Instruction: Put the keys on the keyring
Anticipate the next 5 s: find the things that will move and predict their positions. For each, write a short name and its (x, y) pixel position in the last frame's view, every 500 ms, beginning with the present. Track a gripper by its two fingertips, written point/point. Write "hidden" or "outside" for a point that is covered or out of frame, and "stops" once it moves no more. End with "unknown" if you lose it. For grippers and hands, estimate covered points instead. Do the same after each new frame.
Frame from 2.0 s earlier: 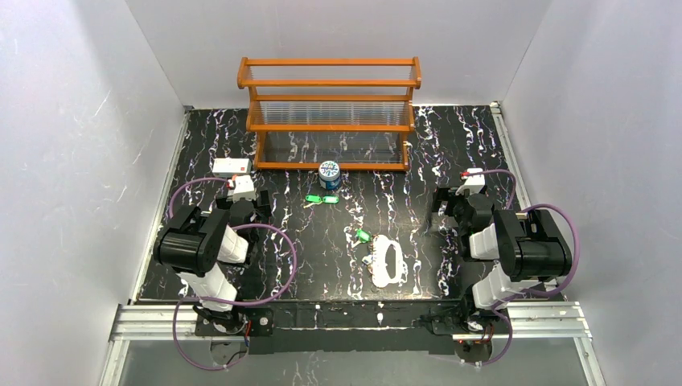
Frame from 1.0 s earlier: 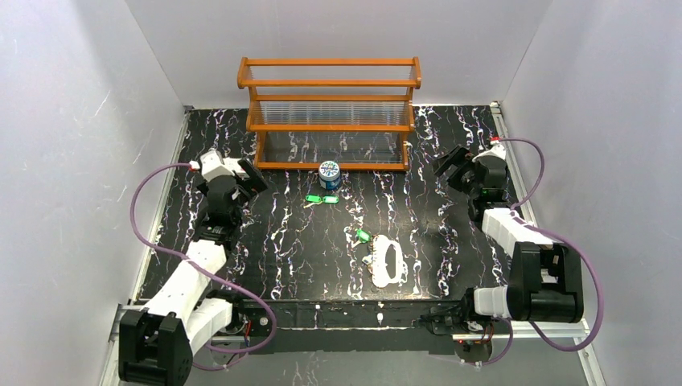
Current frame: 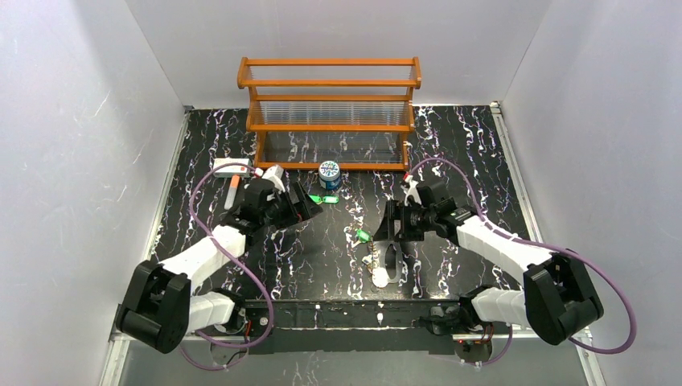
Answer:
metal keyring plate: (387, 261) (384, 261) (373, 259) (372, 257) (370, 250) (371, 248) (370, 248) (362, 260) stops
green-tagged key: (362, 235) (360, 234) (349, 232) (352, 230) (364, 220) (367, 219) (367, 219) (370, 226) (370, 226) (370, 226) hidden
robot's left gripper: (299, 216)/(321, 208) (298, 206)/(319, 199) (307, 216)/(325, 210) (344, 248)/(357, 245) (366, 233)/(373, 232) (338, 229)/(352, 229) (335, 263)/(344, 263) (328, 253)/(338, 254) (328, 248)/(339, 247) (332, 246)/(342, 245) (329, 241)/(339, 240)
robot's right gripper: (374, 237)/(394, 239) (369, 252)/(387, 254) (352, 234)/(363, 236) (377, 250)/(389, 252) (372, 265)/(379, 267) (379, 238)/(394, 240) (381, 235)/(390, 236) (376, 252)/(385, 255) (372, 245)/(381, 246) (361, 238)/(365, 238) (359, 229)/(363, 229)

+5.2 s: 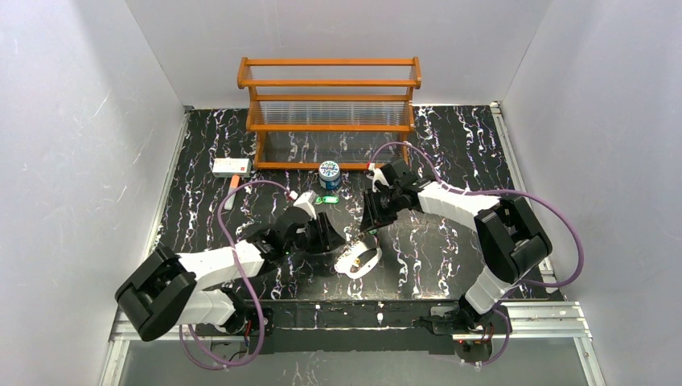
robot's left gripper: (335, 241)/(344, 240) (335, 231)/(342, 228) (335, 228)/(342, 224) (334, 229)/(341, 226) (332, 226)/(339, 224) (328, 226)/(336, 224) (327, 227)/(335, 225) (323, 230)/(332, 229) (311, 225)/(322, 224) (308, 227)/(319, 226) (301, 228)/(313, 228)
robot's right gripper: (360, 230)/(365, 229) (365, 244)/(370, 244) (360, 239)/(362, 239) (359, 237)/(359, 237) (356, 241)/(358, 240) (354, 240)/(358, 239) (352, 239)/(353, 238) (354, 236)/(359, 234) (348, 235)/(353, 232) (348, 240)/(353, 236) (352, 239)/(352, 239)

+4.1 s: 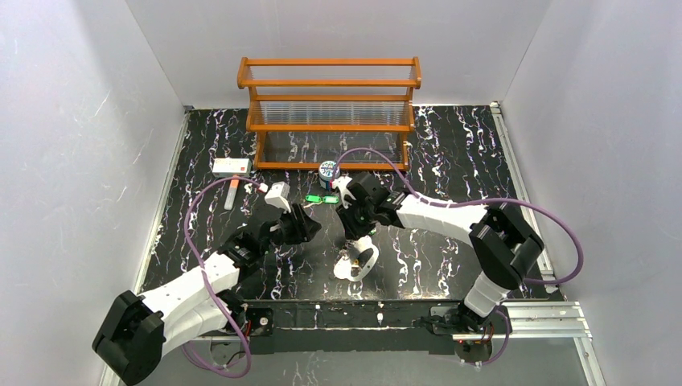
metal keyring plate: (357, 260) (355, 255) (353, 250) (351, 243) (350, 249) (356, 259) (358, 264) (359, 269) (359, 273) stops
blue-tagged key: hidden hidden hidden (354, 253) (331, 259) (330, 262) (330, 266) (331, 269) (332, 272) (332, 277) (332, 280)
yellow-tagged key: (356, 263) (354, 260) (353, 256) (350, 250) (340, 251) (338, 254) (338, 258) (339, 262) (340, 266) (339, 272) (339, 275)
robot's left gripper: (309, 225)/(320, 224) (307, 228)/(318, 227) (301, 227)/(313, 226) (310, 214)/(321, 216) (326, 221)/(333, 229) (331, 224)/(337, 233) (329, 223)/(336, 231) (334, 234)/(341, 243) (345, 246)/(348, 257) (347, 249)/(349, 257) (352, 257)/(353, 263)
robot's right gripper: (347, 237)/(352, 233) (350, 240)/(353, 238) (352, 239)/(352, 239) (348, 221)/(348, 221) (348, 232)/(348, 232) (352, 235)/(352, 235) (358, 235)/(358, 235) (356, 242)/(356, 242) (357, 250)/(357, 250) (356, 255)/(356, 255) (356, 258)/(356, 258)

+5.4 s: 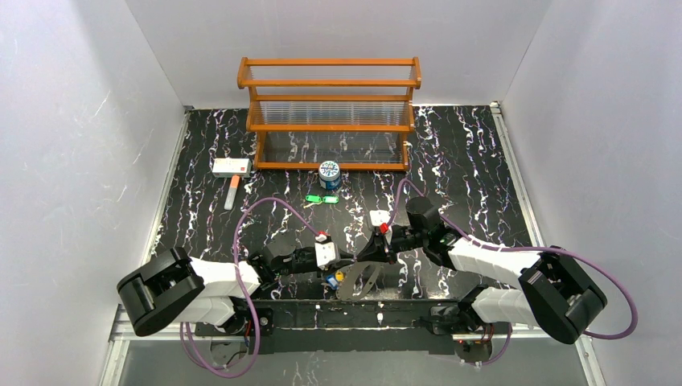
robot's left gripper: (354, 257)/(355, 262) (346, 250)/(349, 260) (351, 249)/(353, 257) (351, 252)/(352, 254) (348, 249)/(351, 260) (354, 253)/(355, 259) (354, 251)/(354, 253) (351, 239)/(354, 246) (341, 236)/(347, 247) (346, 260)/(349, 270) (350, 260)/(352, 271)

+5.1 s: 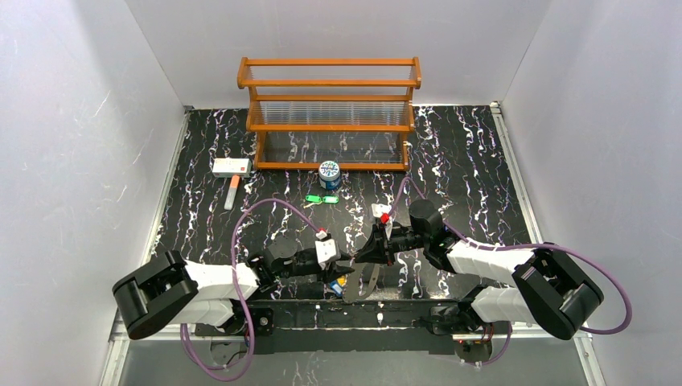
metal keyring plate: (362, 280) (362, 282) (362, 282) (362, 281) (362, 280) (361, 280) (361, 278) (359, 273) (358, 269) (352, 268) (346, 267)
robot's left gripper: (353, 259)/(355, 269) (355, 259)/(356, 262) (354, 258)/(356, 264) (354, 257)/(355, 261) (352, 257)/(352, 261) (351, 257)/(352, 262) (354, 257)/(355, 261) (354, 258)/(355, 260) (351, 255)/(352, 257) (346, 255)/(346, 257) (345, 253)/(346, 255)
robot's right gripper: (354, 259)/(354, 259) (354, 261)/(354, 261) (355, 261)/(355, 261) (354, 260)/(354, 260) (354, 260)/(354, 260) (354, 260)/(354, 260) (354, 259)/(354, 259) (354, 260)/(354, 258) (357, 258)/(356, 228) (358, 257)/(357, 246) (357, 260)/(356, 251)

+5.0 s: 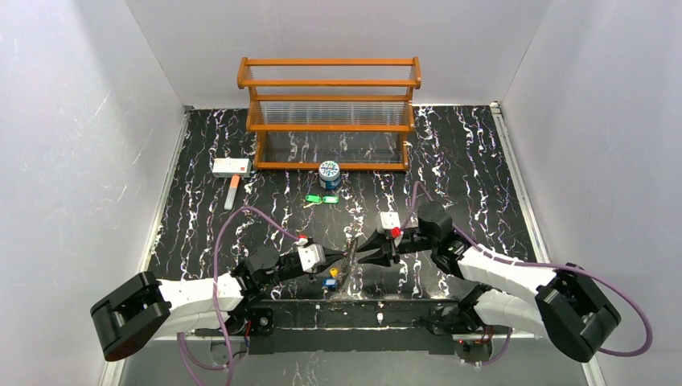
metal keyring plate: (346, 267) (347, 269) (348, 270) (349, 272) (351, 274) (352, 272) (353, 275) stops
robot's left gripper: (345, 253)/(346, 255) (346, 254)/(347, 256) (347, 254)/(348, 256) (345, 245)/(350, 258) (340, 240)/(344, 251) (341, 246)/(344, 256) (338, 248)/(341, 257) (340, 252)/(342, 260) (343, 255)/(345, 261) (346, 257)/(346, 260) (347, 252)/(349, 258)

